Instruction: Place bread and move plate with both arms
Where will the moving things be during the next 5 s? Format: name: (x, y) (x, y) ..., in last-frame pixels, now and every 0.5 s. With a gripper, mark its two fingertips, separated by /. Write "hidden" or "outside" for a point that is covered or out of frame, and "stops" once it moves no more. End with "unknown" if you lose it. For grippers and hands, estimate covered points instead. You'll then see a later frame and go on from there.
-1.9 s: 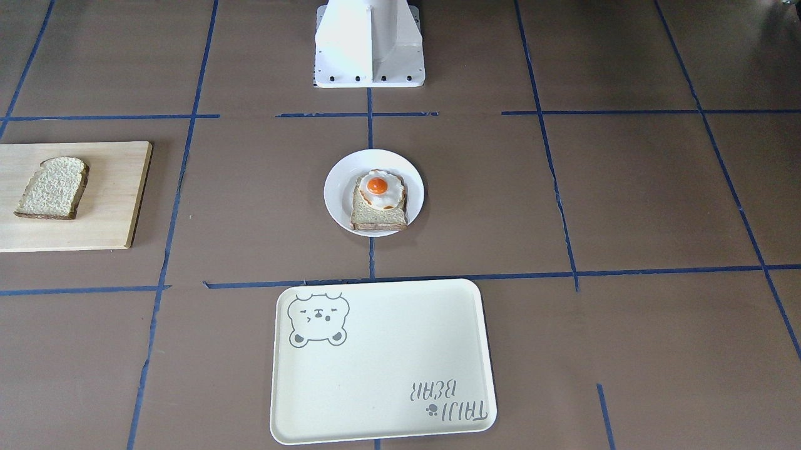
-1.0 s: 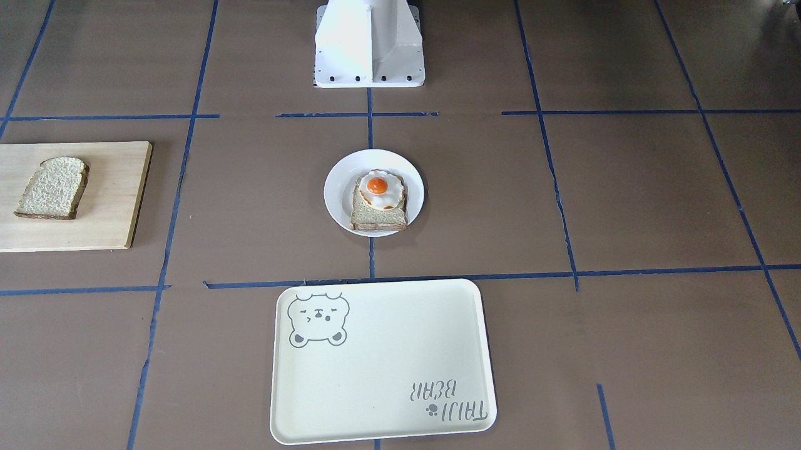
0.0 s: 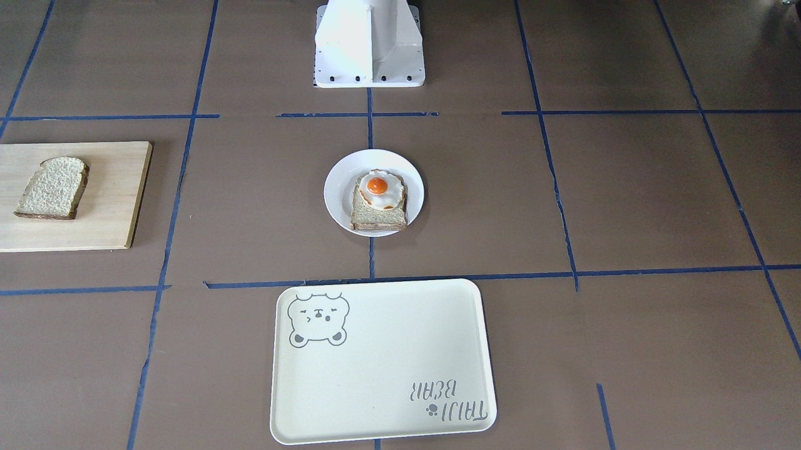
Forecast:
robot's right gripper: outside outside outside (10, 194)/outside (32, 192)/outside (42, 194)/(17, 195) (41, 192)/(17, 192) (44, 191)/(22, 191) (43, 191)/(26, 192) (36, 192)/(34, 192) (31, 194)/(29, 195)

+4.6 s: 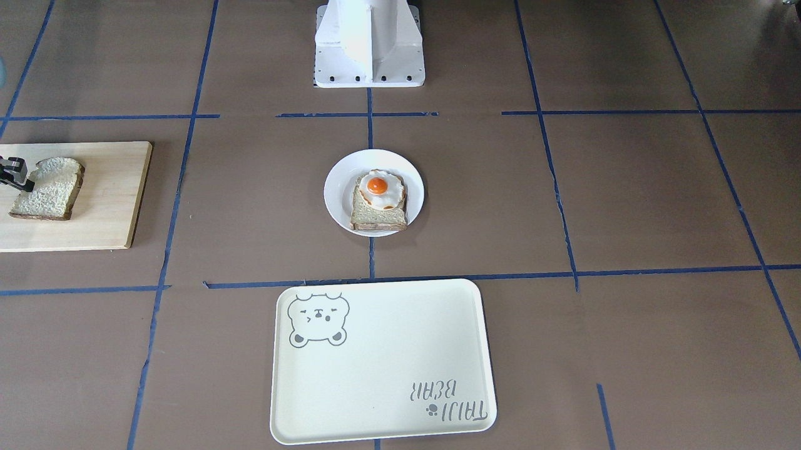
plain bread slice: (49, 189) (43, 194) (38, 200) (68, 206) (206, 210) (317, 186) (374, 178) stops
robot's left gripper: outside outside outside outside outside outside outside outside outside outside (764, 169)/(728, 162)
robot's right gripper: (36, 192)/(34, 193) (29, 195)/(27, 195) (7, 196)/(5, 197) (56, 209)/(55, 209) (241, 192)/(240, 193) (346, 167)/(344, 167) (357, 174)/(355, 175) (356, 179)/(353, 181) (361, 183)/(335, 192) (309, 205)/(266, 211) (198, 209)/(142, 214)

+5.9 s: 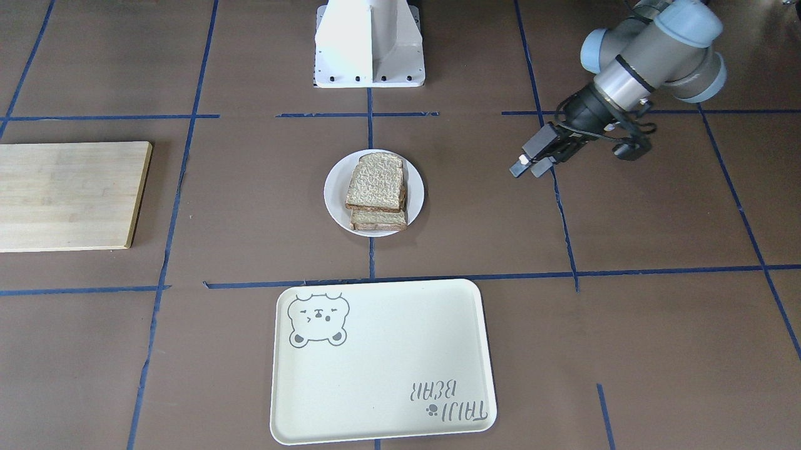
plain bread slice: (376, 183) (376, 183) (376, 183) (376, 183) (376, 183) (374, 183) (370, 185) (365, 187) (358, 198) (350, 211) (349, 241)
round white plate: (374, 193) (374, 193) (374, 193) (374, 193) (374, 193) (373, 193) (370, 194) (367, 195) (363, 203) (358, 213) (359, 240)
bread slice with fried egg: (379, 201) (379, 201) (379, 201) (379, 201) (379, 201) (378, 202) (375, 204) (372, 206) (370, 215) (368, 226) (371, 254)
robot's left gripper: (537, 175)/(516, 174) (467, 182)/(448, 183) (438, 180)/(422, 181) (425, 180)/(411, 181) (417, 180)/(404, 181) (414, 180)/(404, 181) (409, 184)/(399, 185) (403, 183)/(398, 184) (394, 176)/(393, 176) (393, 180)/(392, 180) (389, 211)/(389, 211)

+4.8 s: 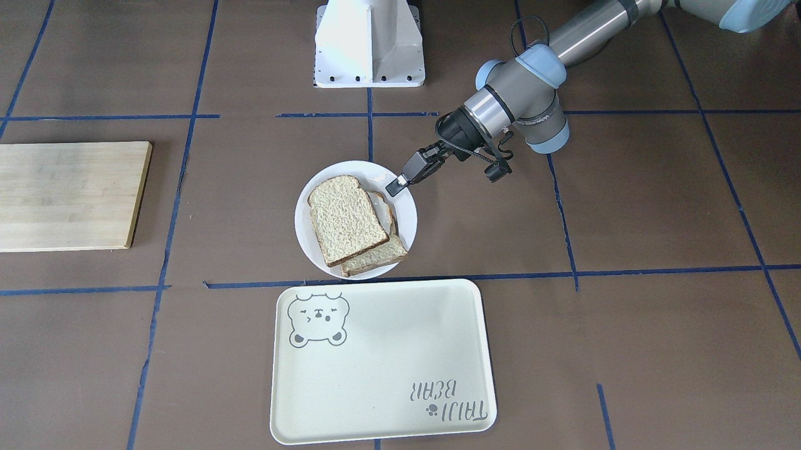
plain bread slice: (345, 220) (356, 281) (367, 343) (372, 373) (372, 373) (372, 369) stops
round white plate: (355, 220) (366, 277) (377, 335) (382, 363) (383, 363) (387, 361) stops
bread slice with fried egg: (367, 234) (379, 291) (392, 348) (398, 376) stops
robot's left gripper: (389, 193)/(389, 193) (400, 269)/(400, 269) (402, 316)/(402, 317) (402, 323)/(401, 324) (409, 318)/(402, 328) (464, 302)/(449, 323) (551, 269)/(520, 284) (683, 230)/(637, 240) outside/(769, 207) outside outside

